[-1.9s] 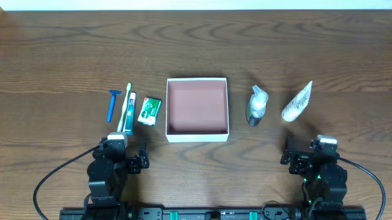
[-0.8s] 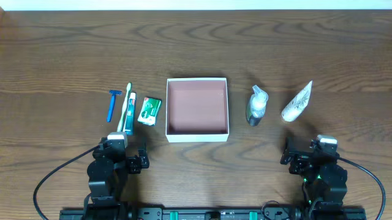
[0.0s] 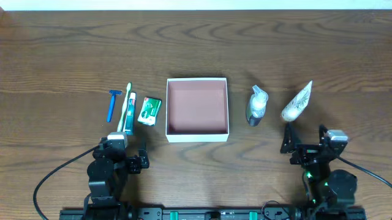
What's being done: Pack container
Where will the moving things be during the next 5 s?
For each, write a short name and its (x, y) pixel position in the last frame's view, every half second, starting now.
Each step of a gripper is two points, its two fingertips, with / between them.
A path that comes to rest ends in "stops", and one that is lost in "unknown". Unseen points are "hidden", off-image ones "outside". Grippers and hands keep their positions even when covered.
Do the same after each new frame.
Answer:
white lotion tube: (298, 103) (298, 103) (298, 103) (297, 94) (296, 73) (278, 57) (212, 77) (213, 85) (213, 88) stops
right gripper: (288, 124)/(322, 125) (299, 94)/(324, 85) (302, 83)/(320, 79) (301, 80)/(315, 81) (303, 70)/(314, 61) (289, 64)/(296, 47) (212, 70)/(223, 70) (208, 76)/(221, 78) (210, 72)/(228, 75) (261, 66)/(289, 68) (249, 89)/(276, 90)

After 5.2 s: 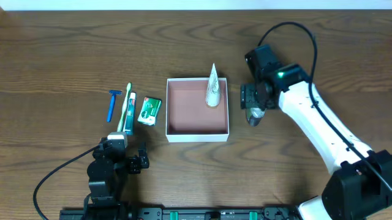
clear pump bottle: (257, 106) (257, 105) (252, 103) (217, 109) (210, 112) (215, 113) stops
left gripper: (143, 142)/(105, 141) (143, 142)/(105, 141) (143, 142)/(105, 141) (143, 142)/(105, 141) (143, 142)/(105, 141) (143, 142)/(105, 141) (143, 142)/(105, 141) (143, 140)/(105, 139) (134, 127)/(96, 131) (108, 106)/(73, 113) (115, 96)/(94, 98)
right gripper: (244, 98)/(271, 99) (249, 101)/(267, 103) (246, 102)/(264, 100) (217, 115)/(231, 100) (204, 113)/(221, 105) (215, 110)/(234, 103) (239, 101)/(264, 95) (310, 92)/(336, 103) stops

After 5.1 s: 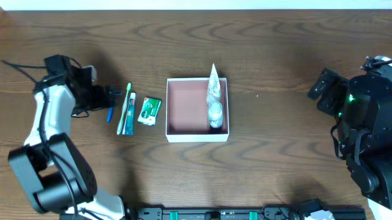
blue razor: (113, 105) (113, 105) (111, 105) (110, 105) (125, 98) (161, 92) (177, 108) (178, 113) stops
left gripper: (117, 94)/(99, 95) (117, 97)/(104, 97) (114, 98)/(107, 98) (113, 99)/(108, 99) (128, 91)/(123, 91) (165, 86)/(159, 85) (181, 102)/(175, 101) (184, 107)/(174, 106) (168, 101)/(155, 100) (138, 92)/(125, 92) (131, 95)/(120, 94)

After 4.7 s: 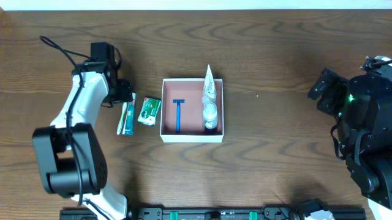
green and white toothbrush: (124, 108) (124, 108) (123, 108) (121, 107) (126, 103) (160, 101) (179, 107) (184, 114) (187, 116) stops
left gripper: (130, 94)/(118, 94) (131, 95)/(121, 94) (130, 97)/(123, 95) (127, 97)/(122, 96) (132, 90)/(127, 89) (167, 90)/(161, 89) (185, 98)/(180, 96) (188, 102)/(179, 99) (179, 93)/(166, 90) (140, 95)/(126, 93) (140, 101)/(125, 99)

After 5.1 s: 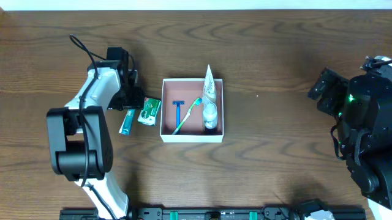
small toothpaste tube: (130, 114) (133, 111) (146, 96) (169, 98) (175, 108) (179, 111) (183, 109) stops
left gripper: (141, 102)/(126, 100) (138, 102)/(130, 101) (150, 89)/(142, 88) (173, 90)/(164, 90) (180, 98)/(171, 98) (174, 99)/(163, 98) (159, 95)/(145, 93) (153, 102)/(132, 100) (159, 106)/(134, 104) (160, 106)/(138, 103) (156, 107)/(138, 105)

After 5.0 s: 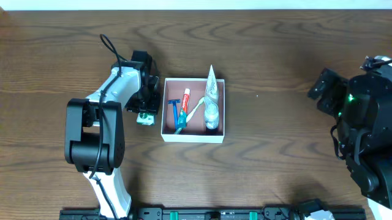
green soap packet: (147, 111) (143, 103) (172, 90) (178, 101) stops
left gripper: (156, 107)/(138, 105) (152, 100)/(134, 98) (182, 90)/(162, 88) (187, 99)/(168, 97) (177, 96)/(154, 94) (163, 90)/(134, 87) (123, 86)/(90, 94) (116, 87)/(85, 98) stops
right gripper: (311, 90)/(337, 105) (311, 90)/(337, 105) (311, 90)/(337, 105) (311, 90)/(337, 105) (311, 90)/(337, 105) (311, 90)/(337, 105) (311, 90)/(337, 105) (311, 90)/(337, 105) (310, 94)/(337, 108) (309, 112)/(337, 125) (307, 131)/(337, 142)

